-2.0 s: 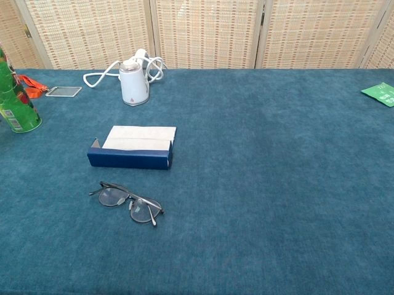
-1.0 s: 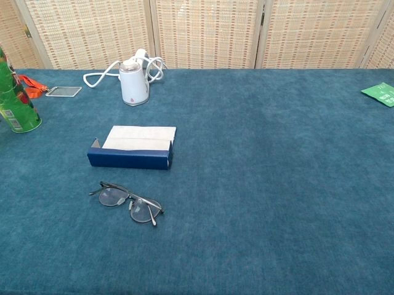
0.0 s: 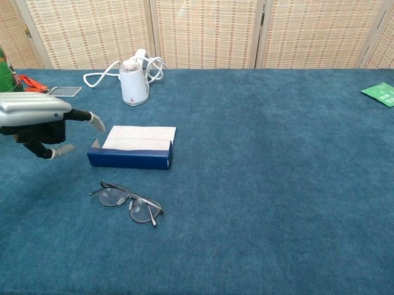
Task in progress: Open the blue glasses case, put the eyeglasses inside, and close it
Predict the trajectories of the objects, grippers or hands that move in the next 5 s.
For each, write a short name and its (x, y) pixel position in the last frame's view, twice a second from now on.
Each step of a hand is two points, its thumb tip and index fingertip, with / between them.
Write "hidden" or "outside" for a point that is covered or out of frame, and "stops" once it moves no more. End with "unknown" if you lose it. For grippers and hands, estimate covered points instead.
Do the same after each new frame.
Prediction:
blue glasses case: (132, 148) (122, 147) (86, 157) (89, 164) (89, 164) (65, 162) (49, 158) (48, 158) (47, 163) (85, 177) (105, 168)
thin-framed eyeglasses: (129, 202) (129, 202) (129, 202) (129, 202) (129, 202) (129, 202) (129, 202) (129, 202) (129, 202) (151, 208) (159, 211)
silver robot hand: (73, 147)/(103, 130) (64, 156)/(89, 147) (28, 173)/(49, 165) (71, 151)/(99, 144) (91, 163)/(121, 157) (84, 158)/(108, 153) (47, 146)/(72, 139) (18, 157)/(44, 150) (28, 181)/(51, 174) (98, 169)/(96, 173) (114, 144)/(126, 146)

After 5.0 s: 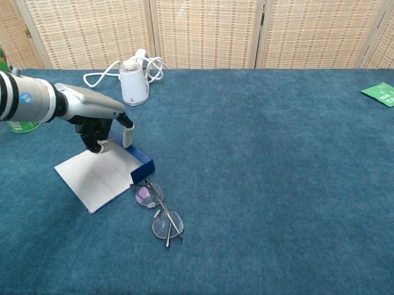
blue glasses case: (105, 168) (105, 168) (106, 164) (108, 158) (109, 160) (109, 164) stops
silver robot hand: (114, 144)/(126, 146) (107, 158)/(139, 132) (120, 150)/(144, 129) (116, 142)/(131, 122) (96, 147)/(107, 128) (92, 148)/(111, 125) (111, 166)/(138, 142) (137, 209)/(167, 186) (151, 218)/(179, 197) (150, 218)/(160, 204) (151, 208)/(152, 201)

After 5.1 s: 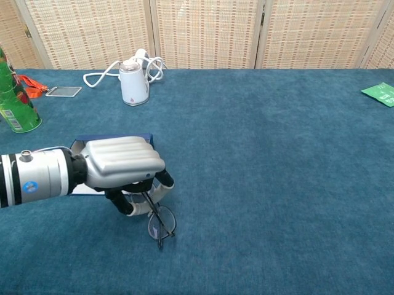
blue glasses case: (110, 164) (110, 164) (110, 164) (110, 164) (112, 163) (118, 160) stops
thin-framed eyeglasses: (153, 209) (127, 178) (110, 174) (107, 172) (111, 169) (118, 164) (119, 161) (119, 157) stops
silver robot hand: (151, 206)/(151, 201) (125, 176)/(124, 173) (103, 170)/(111, 165) (105, 161)/(131, 137) (110, 167)/(145, 137) (112, 163)/(149, 129) (115, 163)/(150, 122) (115, 156)/(150, 118) (113, 149)/(142, 108) (113, 142)/(135, 100) (119, 146)/(142, 104)

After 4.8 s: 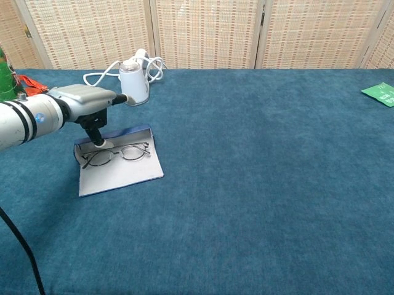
blue glasses case: (118, 160) (117, 160) (117, 160) (114, 160) (114, 160) (114, 160) (114, 160) (114, 160) (115, 158) (117, 152) (121, 141)
thin-framed eyeglasses: (117, 154) (116, 153) (111, 147) (108, 147) (108, 147) (108, 147) (108, 147) (109, 146) (110, 145) (114, 141) (121, 134)
silver robot hand: (113, 145)/(134, 103) (123, 147)/(146, 105) (110, 145)/(130, 106) (106, 144)/(130, 103) (98, 151)/(132, 101) (87, 182)/(125, 129) (88, 195)/(126, 144) (90, 196)/(126, 146) (91, 196)/(124, 146) (90, 184)/(120, 138) (92, 164)/(113, 128)

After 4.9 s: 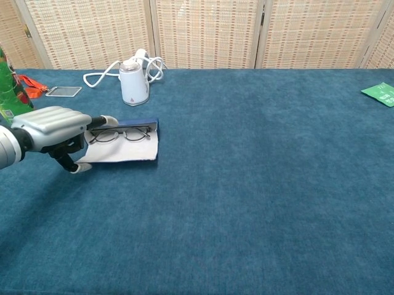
blue glasses case: (120, 142) (122, 136) (119, 136) (81, 145) (75, 136) (62, 126) (51, 120) (45, 122) stops
silver robot hand: (91, 167)/(117, 124) (97, 152)/(99, 146) (95, 149)/(96, 143) (51, 151)/(52, 143) (51, 140)/(51, 130) (50, 131)/(50, 119) (39, 122)/(41, 107) (26, 123)/(33, 97) (36, 120)/(45, 90) (61, 114)/(73, 93) (62, 114)/(71, 96)

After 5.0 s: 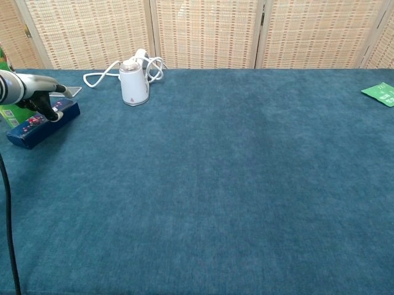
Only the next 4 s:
blue glasses case: (44, 124) (45, 124) (51, 128) (58, 136) (54, 142) (54, 142) (54, 144) stops
silver robot hand: (62, 114)/(71, 96) (55, 118)/(64, 100) (58, 125)/(69, 106) (65, 134)/(83, 116) (58, 141)/(81, 124) (54, 149)/(74, 126) (53, 149)/(69, 123) (34, 145)/(52, 107) (5, 135)/(18, 97)

